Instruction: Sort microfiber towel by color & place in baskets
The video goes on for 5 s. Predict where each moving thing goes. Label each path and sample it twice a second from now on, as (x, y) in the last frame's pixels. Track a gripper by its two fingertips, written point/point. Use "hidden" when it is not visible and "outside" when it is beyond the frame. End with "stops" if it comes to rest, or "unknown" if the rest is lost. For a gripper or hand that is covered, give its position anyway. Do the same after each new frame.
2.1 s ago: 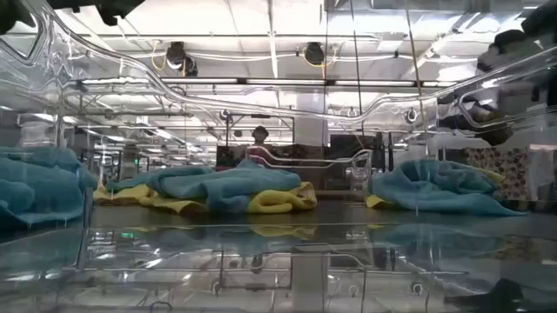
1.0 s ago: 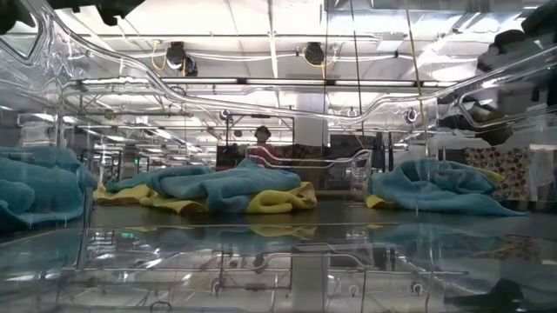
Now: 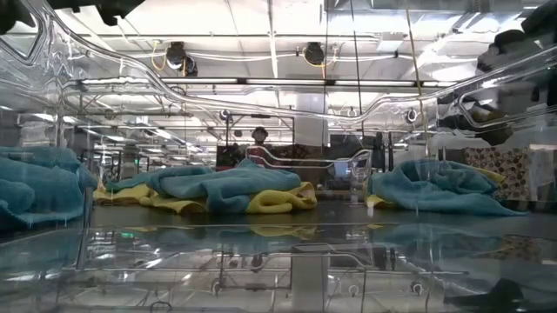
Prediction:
right gripper: (438, 123)/(442, 124) (438, 123)/(442, 124) (438, 123)/(442, 124) (438, 123)/(442, 124) (438, 123)/(442, 124) (438, 121)/(442, 123) (437, 119)/(442, 121) (436, 106)/(441, 106) (423, 57)/(434, 46) (399, 37)/(418, 38) (410, 122)/(422, 113)

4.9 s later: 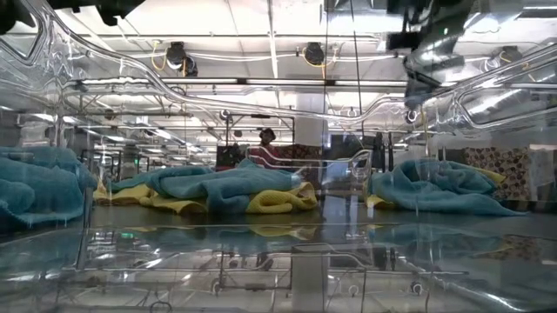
blue towel with white tag: (442, 189) (442, 189) (442, 189) (443, 191) (439, 171) (415, 125) (374, 91) (399, 101) (424, 111) (425, 100) (390, 57)
blue towel: (448, 178) (448, 178) (448, 178) (449, 179) (451, 169) (441, 150) (413, 143) (425, 158) (437, 174) (443, 182) (441, 181)
right gripper: (409, 108)/(421, 97) (414, 180)/(423, 177) (413, 181)/(421, 177) (416, 186)/(424, 184) (412, 150)/(418, 148) (400, 94)/(406, 92) outside outside outside (418, 33)/(424, 35) outside

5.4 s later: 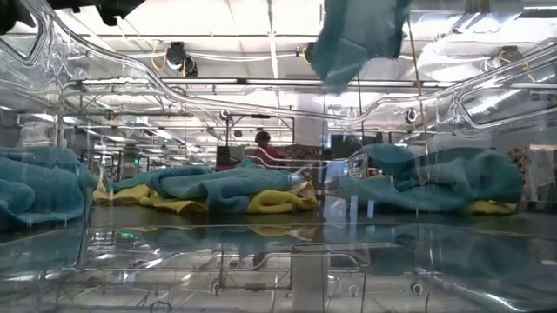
blue towel with white tag: (361, 22) (391, 16) (421, 10) (423, 103) (408, 150) (403, 158) stops
right gripper: outside outside outside outside outside (335, 65)/(344, 65) (337, 50)/(348, 50) (339, 30)/(352, 30) outside outside outside

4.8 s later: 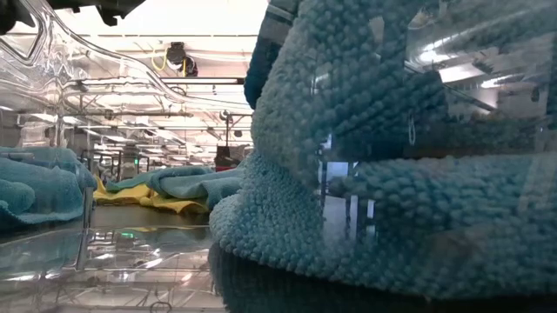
blue towel with white tag: (400, 156) (400, 156) (400, 156) (400, 156) (400, 156) (395, 156) (385, 161) (382, 160) (390, 146) (397, 148) (400, 152)
clear plastic basket: (265, 187) (265, 187) (265, 187) (265, 187) (265, 187) (265, 187) (272, 186) (283, 185) (297, 184) stops
right gripper: outside outside outside outside outside (300, 30)/(318, 30) (315, 33)/(333, 30) (326, 35)/(344, 30) outside outside outside

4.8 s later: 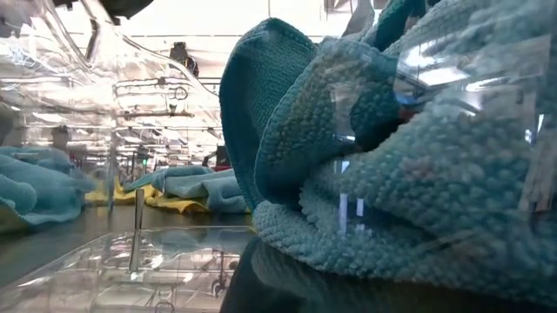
right gripper: outside outside outside outside outside (335, 16)/(342, 16) (350, 88)/(362, 88) (360, 135)/(376, 135) (373, 170)/(390, 170) (381, 183)/(393, 183) (372, 156)/(381, 156)

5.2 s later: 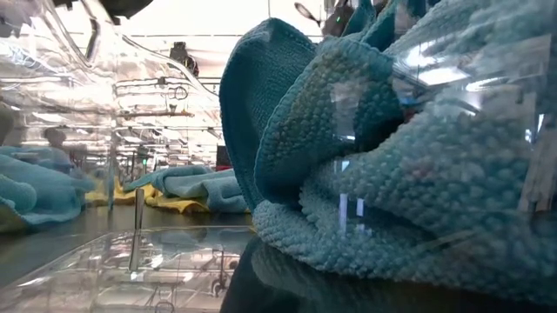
right gripper: (366, 139)/(374, 139) (370, 87)/(379, 87) outside outside outside outside outside outside outside outside outside

